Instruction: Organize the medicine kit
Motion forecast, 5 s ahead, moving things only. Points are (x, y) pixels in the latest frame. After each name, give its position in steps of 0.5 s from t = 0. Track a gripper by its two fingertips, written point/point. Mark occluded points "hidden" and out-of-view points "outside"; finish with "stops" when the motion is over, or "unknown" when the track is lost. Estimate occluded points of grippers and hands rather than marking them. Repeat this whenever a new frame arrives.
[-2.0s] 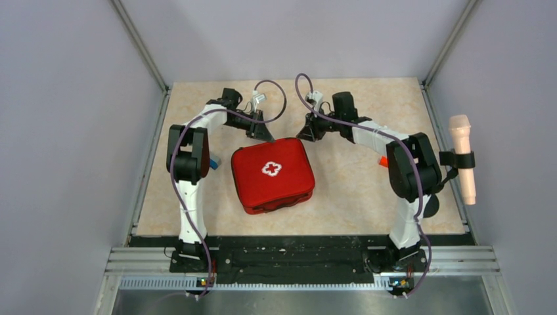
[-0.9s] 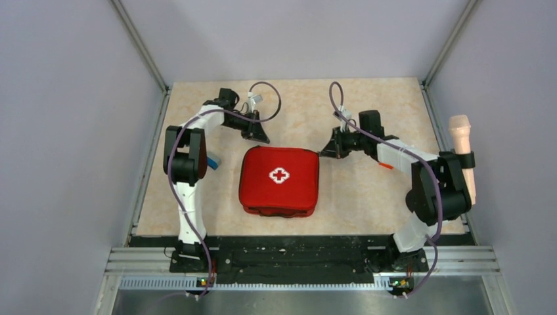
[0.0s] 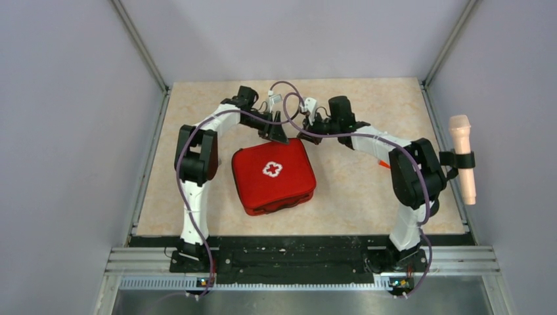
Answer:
red first aid case: (273, 176) (273, 176) (273, 183) (277, 188) (278, 188) (278, 186) (277, 185) (274, 186) (273, 188) stops
robot's left gripper: (284, 143)/(289, 143) (287, 142)/(287, 142) (289, 146)/(289, 146) (277, 147)/(278, 146) (277, 147)/(279, 147) (280, 148)/(282, 147) (283, 150)/(287, 149) (301, 154)/(303, 154) (302, 153)/(302, 153) (299, 154)/(299, 154) (296, 158)/(296, 158)
robot's right gripper: (297, 136)/(297, 136) (296, 134)/(296, 134) (309, 149)/(309, 149) (324, 173)/(326, 163) (323, 169)/(322, 157) (321, 167)/(322, 165) (320, 158)/(320, 158) (312, 156)/(312, 157) (321, 135)/(324, 139) (325, 156)/(329, 143) (313, 167)/(312, 155)

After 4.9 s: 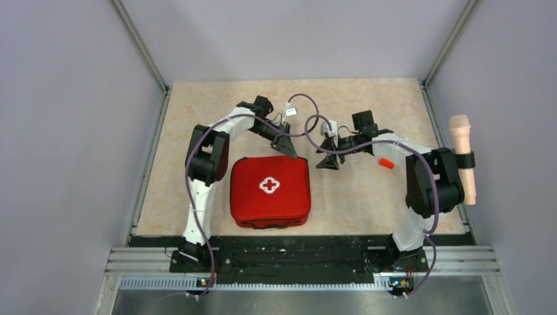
red first aid case: (271, 191) (269, 192) (268, 192) (268, 189) (269, 181) (269, 172) (267, 175) (267, 176) (267, 176) (265, 174) (270, 179)
robot's left gripper: (297, 157)/(297, 157) (296, 158)/(296, 158) (294, 158)/(295, 158) (293, 158)/(294, 158) (291, 152)/(291, 152) (274, 134)/(275, 134) (251, 140)/(259, 138) (253, 115)/(266, 114) (260, 123)/(271, 120) (276, 126)/(284, 126) (282, 143)/(284, 144)
robot's right gripper: (316, 166)/(316, 153) (306, 167)/(304, 155) (302, 165)/(302, 164) (306, 163)/(306, 163) (314, 178)/(314, 178) (319, 184)/(319, 184) (323, 185)/(322, 180) (313, 164)/(311, 153) (309, 170)/(308, 163) (308, 162)/(307, 162) (304, 149)/(304, 148)

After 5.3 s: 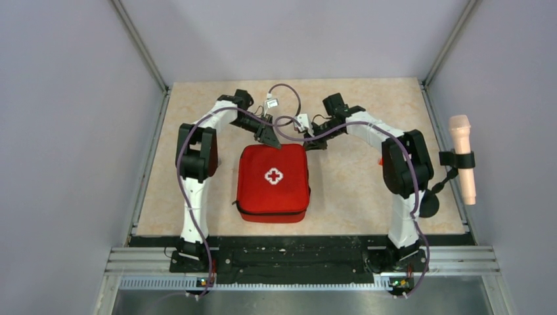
red first aid case: (273, 183) (274, 184) (270, 174) (270, 171) (271, 173) (270, 173) (266, 174) (264, 175) stops
robot's left gripper: (281, 148)/(282, 148) (279, 148)/(279, 148) (271, 142)/(271, 142) (263, 136)/(263, 136) (262, 141)/(262, 141) (261, 139)/(261, 139) (261, 139)/(261, 139) (260, 140)/(260, 140) (246, 134)/(246, 134) (252, 137)/(252, 137) (260, 143)/(260, 143)
robot's right gripper: (302, 150)/(302, 149) (309, 151)/(308, 151) (313, 170)/(313, 169) (316, 175)/(316, 175) (319, 177)/(319, 177) (317, 185)/(316, 177) (308, 188)/(305, 176) (301, 180)/(301, 180) (310, 182)/(310, 182) (310, 172)/(308, 162) (301, 180)/(297, 170)

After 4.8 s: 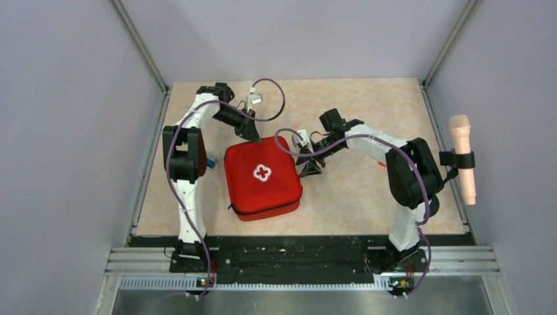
robot's left gripper: (261, 142)/(261, 142) (259, 143)/(259, 143) (261, 139)/(261, 139) (262, 138)/(262, 138) (261, 137)/(261, 137) (260, 136)/(260, 136) (255, 134)/(255, 134) (241, 143)/(241, 143) (230, 125)/(240, 120) (272, 124)/(277, 124) (275, 142)/(277, 144)
robot's right gripper: (300, 176)/(297, 166) (307, 189)/(303, 178) (307, 189)/(302, 180) (302, 184)/(300, 178) (301, 183)/(301, 177) (302, 179)/(302, 179) (309, 176)/(308, 176) (307, 172)/(307, 172) (305, 162)/(305, 162) (300, 149)/(300, 148) (299, 147)/(298, 147)

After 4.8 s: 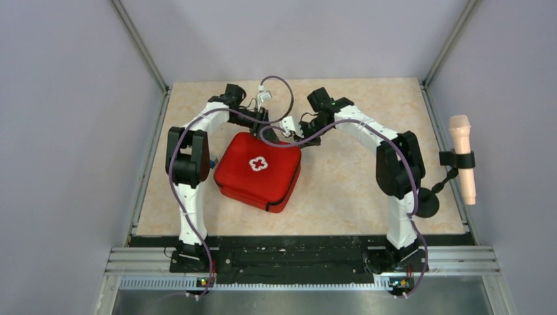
red first aid case: (259, 171) (261, 178) (263, 182) (263, 182) (263, 180) (263, 178) (263, 177) (259, 175) (254, 165) (252, 163) (252, 161)
robot's left gripper: (277, 138)/(279, 141) (274, 148)/(274, 149) (275, 150)/(275, 150) (272, 148)/(272, 148) (258, 129)/(265, 127) (283, 141)/(286, 141) (286, 143)/(286, 143) (277, 138)/(277, 138) (264, 127)/(264, 127) stops
robot's right gripper: (299, 147)/(299, 147) (298, 148)/(298, 147) (308, 155)/(308, 155) (305, 155)/(305, 155) (301, 151)/(301, 150) (297, 144)/(297, 144) (297, 144)/(297, 143) (302, 152)/(302, 152) (301, 166)/(301, 166) (299, 171)/(299, 171) (297, 174)/(297, 173)

